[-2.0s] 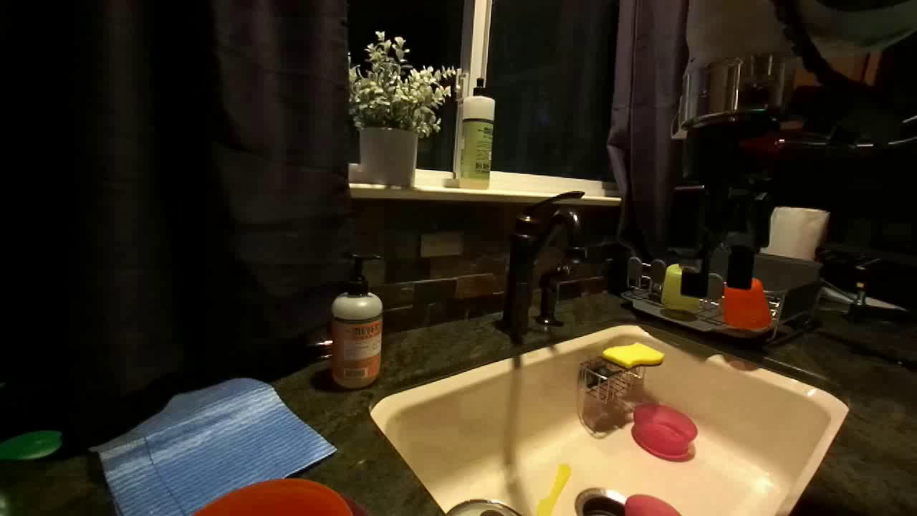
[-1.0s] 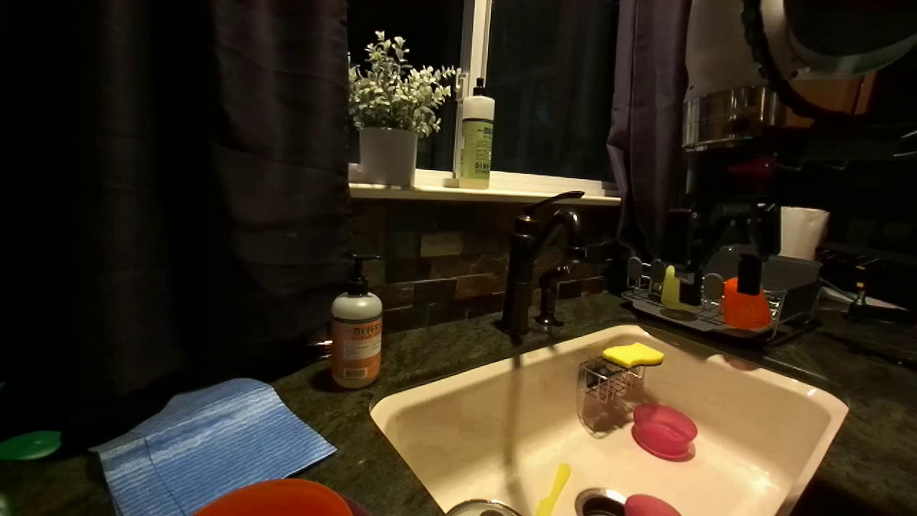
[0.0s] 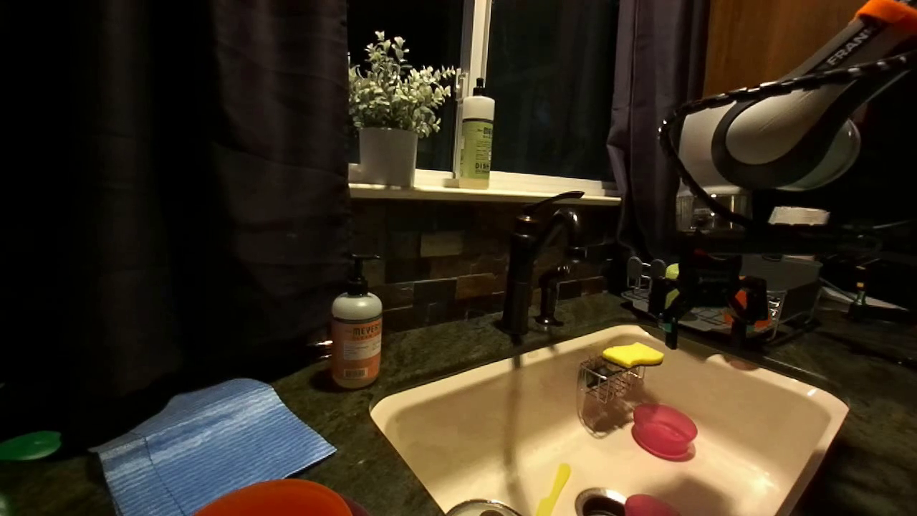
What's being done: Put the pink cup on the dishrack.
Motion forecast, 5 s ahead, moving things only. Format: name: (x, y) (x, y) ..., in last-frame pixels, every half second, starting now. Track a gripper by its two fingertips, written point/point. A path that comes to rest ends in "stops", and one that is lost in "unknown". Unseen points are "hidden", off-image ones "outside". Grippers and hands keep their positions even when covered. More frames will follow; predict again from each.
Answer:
gripper: (735, 348)/(675, 348) (733, 385)/(674, 383) (717, 410)/(662, 405) (718, 417)/(662, 412) (702, 439)/(649, 432) (686, 464)/(636, 459) (677, 489)/(628, 485) (671, 504)/(622, 500) outside/(615, 513) outside outside

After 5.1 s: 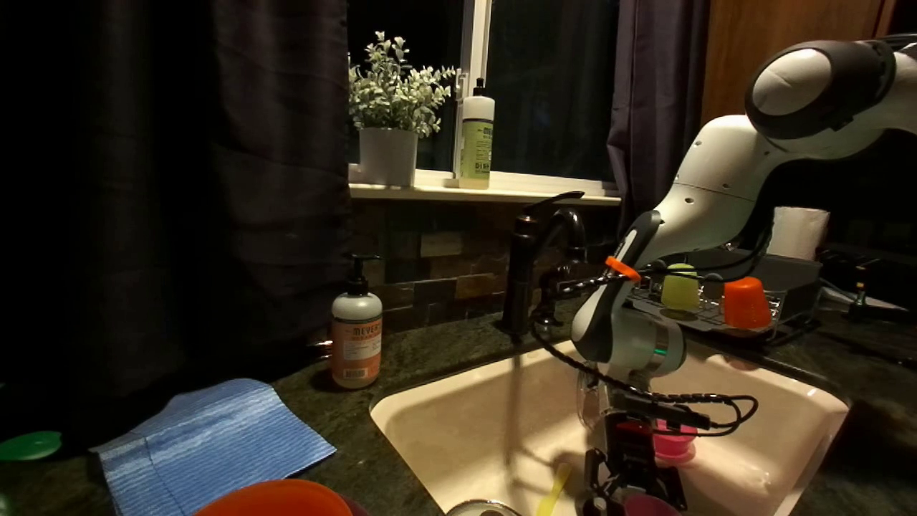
pink cup: (651, 513) (641, 513) (637, 513) (636, 513) (632, 511) (627, 503) (629, 490) (636, 477) (644, 464) (648, 432) (651, 393)
gripper: outside outside outside outside outside outside outside/(597, 504) (648, 497)/(605, 482) (655, 478)/(613, 465) (653, 439)/(616, 432) (653, 392)/(620, 388)

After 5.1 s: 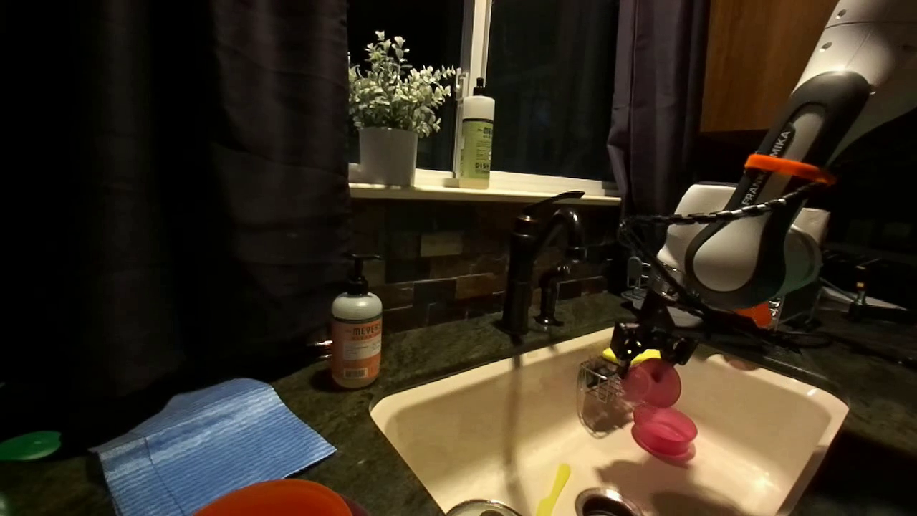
pink cup: (652, 383) (648, 364) (639, 342) (633, 319) (633, 297) (635, 280) (640, 266) (642, 258) hidden hidden hidden
gripper: (653, 380)/(621, 377) (650, 358)/(620, 355) (640, 341)/(612, 337) (638, 312)/(611, 308) (637, 289)/(610, 284) (645, 267)/(617, 262) (654, 245)/(626, 241) (656, 239)/(628, 236) (660, 232)/(631, 230) (669, 222)/(640, 222) (665, 219)/(637, 219)

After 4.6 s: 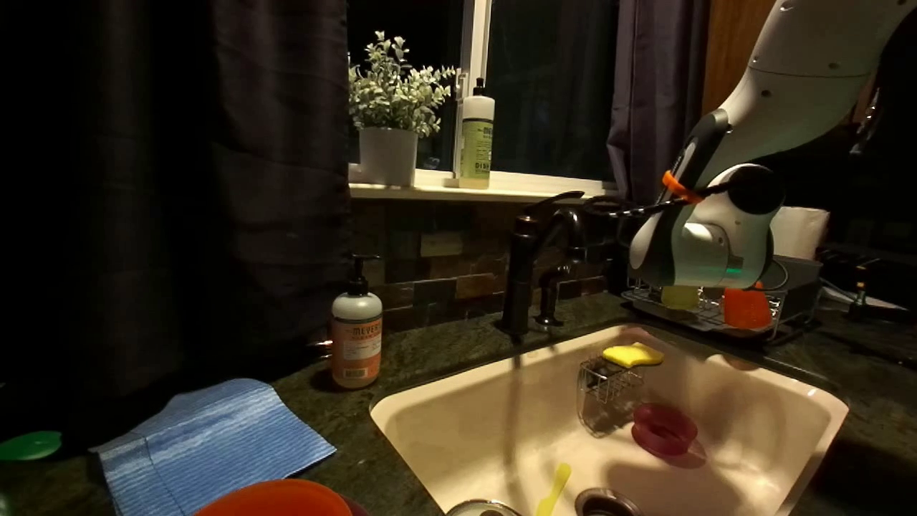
gripper: (669, 221)/(641, 221) (665, 217)/(637, 217) (668, 210)/(640, 211) (666, 215)/(639, 215) (665, 215)/(638, 216) (660, 219)/(633, 220) (655, 222)/(629, 224) (654, 224)/(628, 226) (655, 226)/(629, 227) (656, 229)/(630, 230) (649, 235)/(624, 235)

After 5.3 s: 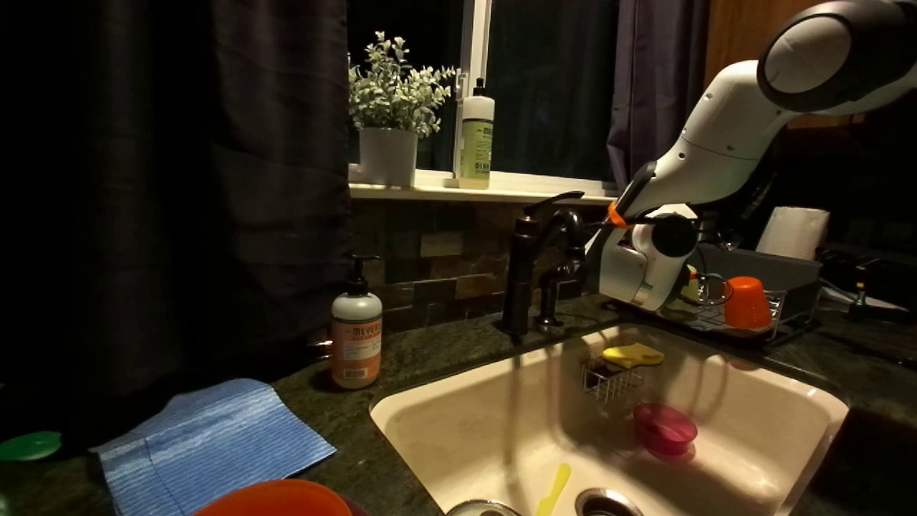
gripper: (647, 238)/(621, 238) (652, 238)/(615, 238) (662, 242)/(623, 244) (670, 238)/(630, 244) (670, 239)/(630, 249) (675, 231)/(634, 242) (676, 213)/(635, 225) (671, 198)/(629, 209) (666, 182)/(624, 186) (677, 184)/(633, 185) (676, 207)/(633, 206)

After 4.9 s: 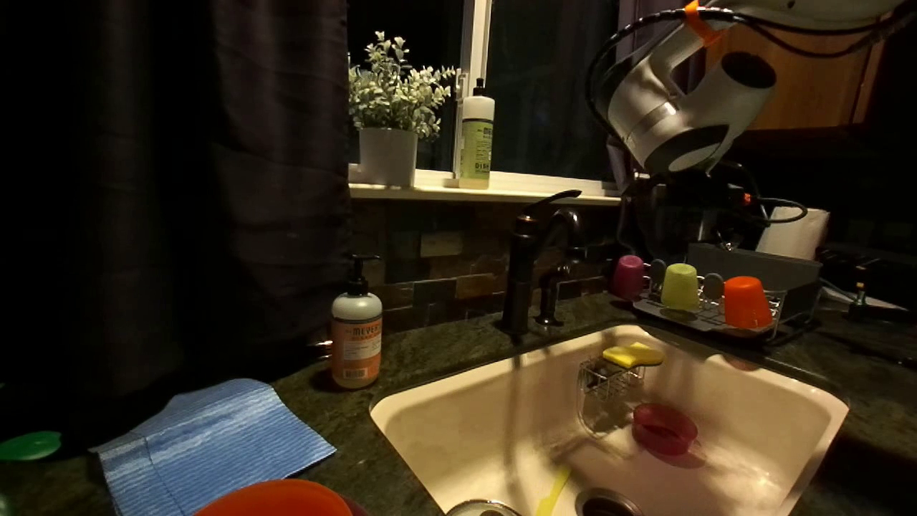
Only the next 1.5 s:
gripper: (673, 204)/(631, 203) (702, 214)/(655, 215) (734, 187)/(683, 190) (745, 191)/(692, 193)

